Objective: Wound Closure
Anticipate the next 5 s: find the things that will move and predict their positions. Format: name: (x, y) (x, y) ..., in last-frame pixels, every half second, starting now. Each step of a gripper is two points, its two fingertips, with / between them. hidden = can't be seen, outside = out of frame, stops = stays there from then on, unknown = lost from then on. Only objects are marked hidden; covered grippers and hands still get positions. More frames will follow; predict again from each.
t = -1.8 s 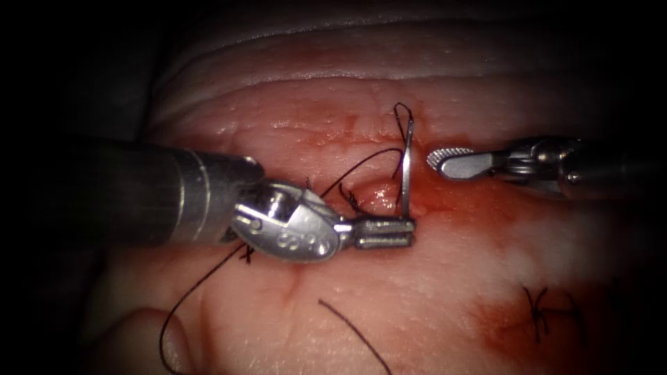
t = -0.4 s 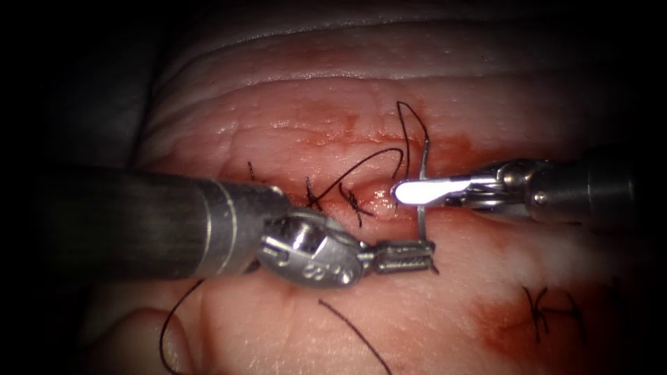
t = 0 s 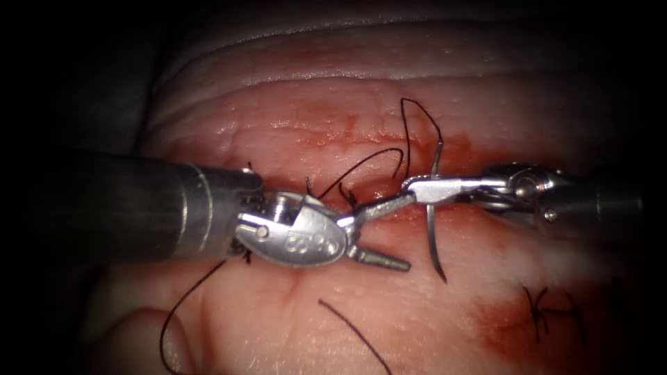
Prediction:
curved suture needle: (434, 214) (442, 208) (439, 216) (431, 210) (403, 185) (387, 197) (389, 207) (397, 205) (398, 201) (397, 198) (397, 195)
black suture thread: (295, 235) (298, 233) (297, 231) (294, 238) (287, 237) (281, 241) (281, 242) (286, 240) stops
left gripper: (415, 197)/(409, 267) (393, 226)/(393, 232) (390, 205)/(388, 209) (378, 215)/(372, 224) (374, 210)/(363, 231) (371, 211)/(359, 232) (375, 216)/(361, 236) (390, 187)/(388, 226) (393, 208)/(395, 250) (394, 244)/(396, 283) (393, 266)/(395, 302)
right gripper: (402, 184)/(407, 191) (412, 173)/(418, 181) (409, 179)/(414, 189) (405, 167)/(408, 180) (392, 140)/(390, 154) (376, 150)/(373, 166) (378, 160)/(374, 176) (388, 159)/(384, 175) (387, 155)/(384, 170) (384, 151)/(381, 166) (384, 145)/(381, 161)

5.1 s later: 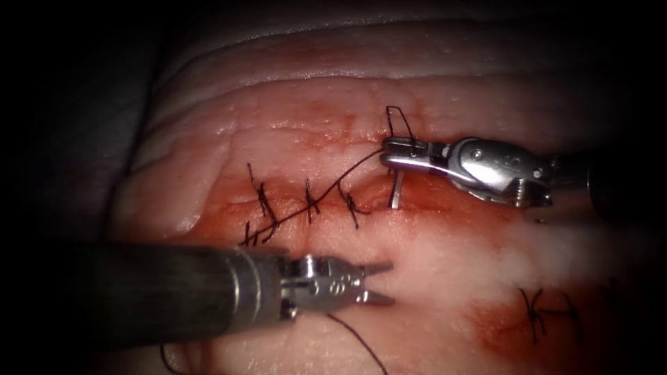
curved suture needle: (397, 195) (398, 189) (396, 191) (394, 200) (392, 209) (392, 237) (392, 243) (395, 206) (398, 191) (402, 212) (409, 239)
left gripper: (393, 266)/(395, 302) (392, 262)/(393, 299) (391, 266)/(392, 299) (388, 269)/(390, 302) (385, 272)/(388, 305) (382, 272)/(385, 304) (380, 269)/(380, 301) (397, 250)/(389, 290) (407, 232)/(404, 267) (415, 235)/(415, 257) (419, 249)/(419, 263)
right gripper: (385, 144)/(381, 159) (384, 134)/(380, 150) (375, 141)/(373, 154) (371, 155)/(370, 169) (366, 169)/(367, 183) (362, 199)/(364, 213) (361, 201)/(364, 220) (398, 169)/(407, 198) (419, 158)/(429, 187) (430, 158)/(438, 181) (428, 172)/(433, 193)

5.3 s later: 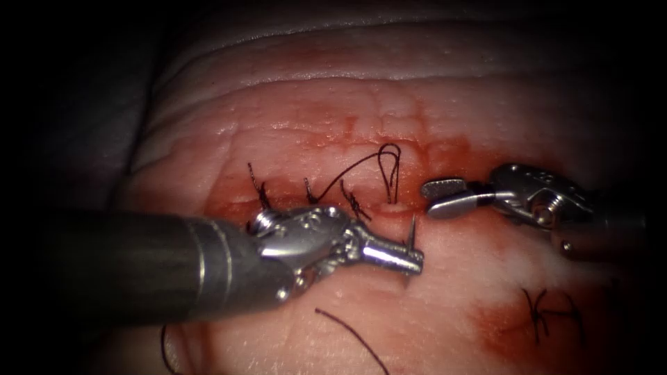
curved suture needle: (413, 247) (373, 256) (345, 259) (319, 245) (271, 235) (246, 269) (228, 328) (149, 313) (97, 278) (99, 253) (116, 227)
black suture thread: (281, 251) (281, 261) (282, 266) (283, 262) (283, 250) (299, 251) (319, 273) (295, 277) (274, 267) (272, 261) (279, 256)
left gripper: (423, 257)/(420, 271) (376, 272)/(370, 289) (342, 288)/(337, 312) (313, 302)/(312, 334) (269, 302)/(271, 332) (251, 305)/(254, 331) outside (89, 356)/(90, 374) (74, 338)/(75, 362) (78, 309)/(82, 337) (102, 281)/(108, 308)
right gripper: (422, 189)/(428, 211) (404, 199)/(411, 243) (388, 209)/(394, 262) (376, 217)/(379, 259) (382, 219)/(382, 240) (387, 258)/(386, 268) (386, 311)/(384, 321) (378, 297)/(377, 367) (390, 250)/(387, 315) (397, 242)/(395, 286) (397, 280)/(396, 295)

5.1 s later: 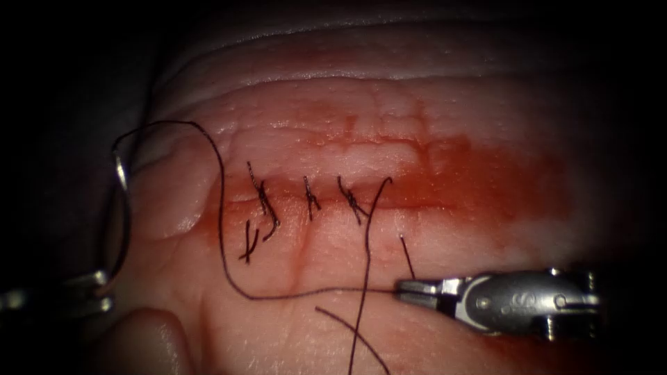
curved suture needle: (119, 224) (90, 217) hidden hidden hidden (36, 174) (43, 176) (48, 176) (50, 175) (58, 173) (90, 179)
black suture thread: (279, 255) (290, 242) (288, 227) (288, 218) (289, 220) (282, 249) (273, 271) (267, 280) (266, 277) (267, 275) (273, 275)
left gripper: (105, 277)/(112, 304) (72, 262)/(78, 288) outside outside outside (19, 213)/(22, 227) (27, 215)/(29, 229) (32, 214)/(33, 228) (34, 213)/(35, 227) (47, 211)/(47, 226) (83, 218)/(85, 236)
right gripper: (397, 285)/(396, 296) outside (401, 281)/(400, 349) (393, 252)/(391, 289) (388, 242)/(387, 252) (385, 293)/(384, 302) outside outside outside (487, 247)/(473, 308) (477, 209)/(463, 254)

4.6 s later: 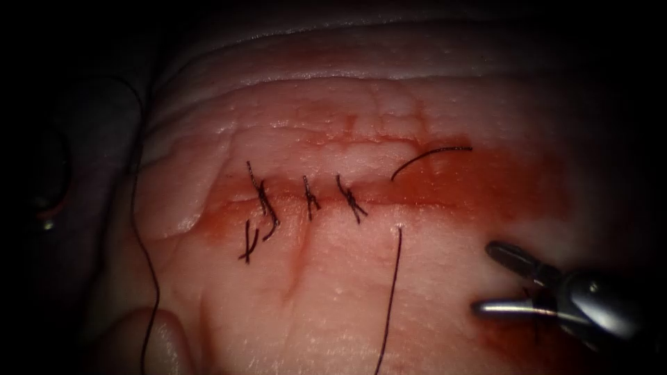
curved suture needle: (61, 173) (101, 181) (140, 190) (139, 190) (138, 191) (137, 191) (144, 193) (155, 197) (166, 200) (220, 174) (285, 139)
black suture thread: (268, 274) (275, 275) (281, 276) (281, 276) (281, 274) (281, 274) (281, 273) (283, 270) (285, 266) (291, 259) (297, 251)
left gripper: (51, 210)/(51, 226) (94, 220)/(97, 239) (138, 230)/(143, 252) (135, 230)/(141, 252) (133, 231)/(140, 253) (133, 231)/(139, 253) (140, 235)/(145, 257) (153, 239)/(157, 261) (166, 243)/(170, 265) (202, 188)/(213, 225) (244, 118)/(263, 174)
right gripper: (487, 247)/(473, 308) (474, 195)/(460, 234) (461, 143)/(446, 159) (447, 138)/(431, 152) (428, 140)/(422, 147) (417, 144)/(413, 148) (419, 139)/(415, 147) (415, 125)/(411, 134) (409, 109)/(405, 118) (440, 118)/(433, 136) (480, 132)/(469, 163)

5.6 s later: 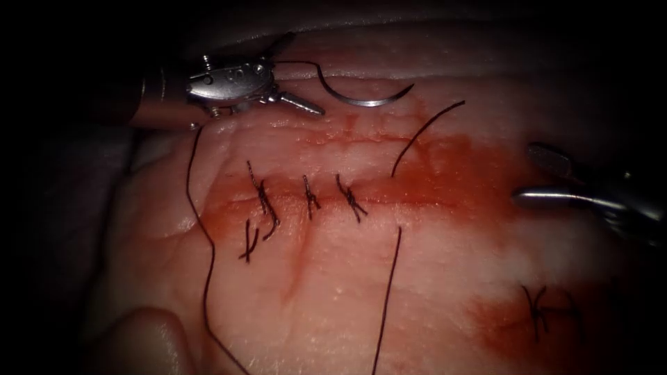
black suture thread: (304, 242) (304, 242) (305, 243) (306, 245) (310, 247) (311, 245) (311, 245) (311, 244) (312, 236) (307, 223) (307, 219)
left gripper: (295, 34)/(323, 112) (367, 192)/(362, 255) (389, 281)/(377, 326) (395, 334)/(386, 363) (396, 360)/(393, 369) (396, 345)/(391, 358) (414, 329)/(400, 367) (431, 320)/(412, 368) (434, 319)/(432, 327) (424, 268)/(422, 277) (421, 257)/(419, 268)
right gripper: (528, 150)/(513, 195) (527, 150)/(513, 195) (525, 152)/(511, 197) (522, 155)/(508, 199) (518, 157)/(503, 201) (511, 161)/(495, 208) (507, 164)/(492, 211) (504, 166)/(488, 214) (485, 176)/(474, 226) (414, 217)/(416, 271) (390, 214)/(387, 233)

